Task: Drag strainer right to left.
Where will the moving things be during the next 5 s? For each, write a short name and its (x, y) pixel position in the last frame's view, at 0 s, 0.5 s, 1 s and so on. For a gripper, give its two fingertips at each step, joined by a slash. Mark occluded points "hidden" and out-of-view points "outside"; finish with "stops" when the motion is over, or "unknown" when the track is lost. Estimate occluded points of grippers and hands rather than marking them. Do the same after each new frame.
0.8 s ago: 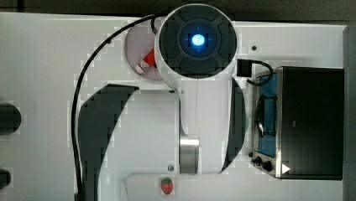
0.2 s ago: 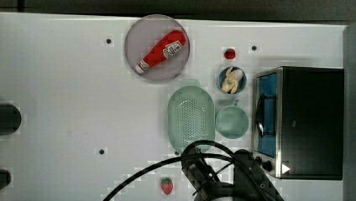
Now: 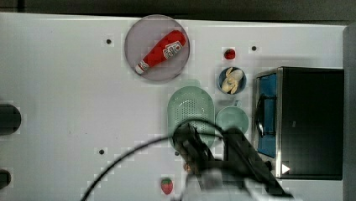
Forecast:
green oval strainer: (191, 119) (191, 119) (191, 119) (191, 119) (188, 119) (182, 116) (165, 119) (135, 120) (111, 120) (99, 118) (87, 118)
gripper: (220, 174)/(193, 137) (193, 145)/(179, 117) (184, 135)/(178, 111) (182, 125)/(180, 103) (178, 135)/(176, 114) (168, 130)/(166, 108) (148, 130)/(149, 107) (124, 133)/(124, 111) (103, 134)/(101, 111) (94, 132)/(95, 110) (72, 131)/(73, 108)

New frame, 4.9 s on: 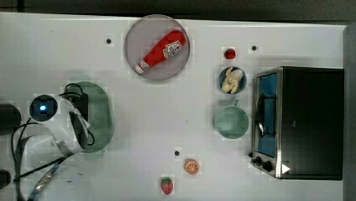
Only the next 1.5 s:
green oval strainer: (89, 117) (81, 120) (73, 122) (72, 123)
gripper: (76, 129)/(77, 107) (59, 135)/(59, 112) (61, 134)/(60, 112) (64, 124)/(56, 99)

